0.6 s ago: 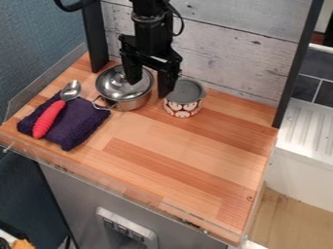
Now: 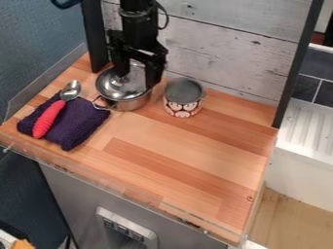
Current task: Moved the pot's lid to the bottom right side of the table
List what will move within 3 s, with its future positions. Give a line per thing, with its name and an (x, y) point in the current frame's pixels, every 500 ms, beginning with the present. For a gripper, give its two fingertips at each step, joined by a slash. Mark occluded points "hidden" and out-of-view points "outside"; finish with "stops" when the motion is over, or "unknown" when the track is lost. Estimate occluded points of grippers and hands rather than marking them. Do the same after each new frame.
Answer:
silver pot lid: (124, 82) (124, 82) (124, 82) (128, 80) (139, 68) (195, 125) (210, 176)
black robot gripper: (122, 76)/(151, 88) (119, 79)/(144, 89) (116, 82)/(136, 89) (120, 78)/(130, 81) (134, 67)/(145, 71) (188, 126)/(199, 132) (203, 176)/(212, 182)

